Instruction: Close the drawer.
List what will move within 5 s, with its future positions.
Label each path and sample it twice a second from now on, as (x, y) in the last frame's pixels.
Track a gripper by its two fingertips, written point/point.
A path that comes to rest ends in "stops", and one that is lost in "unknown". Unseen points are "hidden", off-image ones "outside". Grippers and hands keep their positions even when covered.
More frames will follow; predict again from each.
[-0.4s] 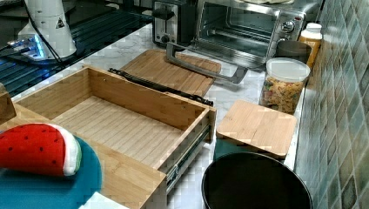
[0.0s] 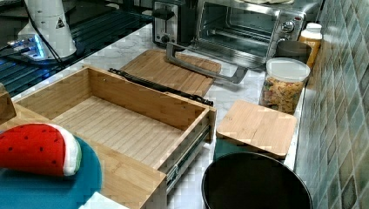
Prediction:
wooden drawer with black handle: (123, 121) (123, 121) (123, 121) (123, 121) (123, 122) (122, 123) (104, 137) (82, 156) (61, 174) stops
black robot gripper: (189, 7)/(192, 8) (186, 32)/(189, 34) (183, 58)/(187, 59) (179, 80)/(183, 82) (173, 90)/(177, 91) (169, 94)/(173, 96) (151, 108)/(156, 109) (130, 124)/(134, 126) (108, 140)/(113, 143) stops

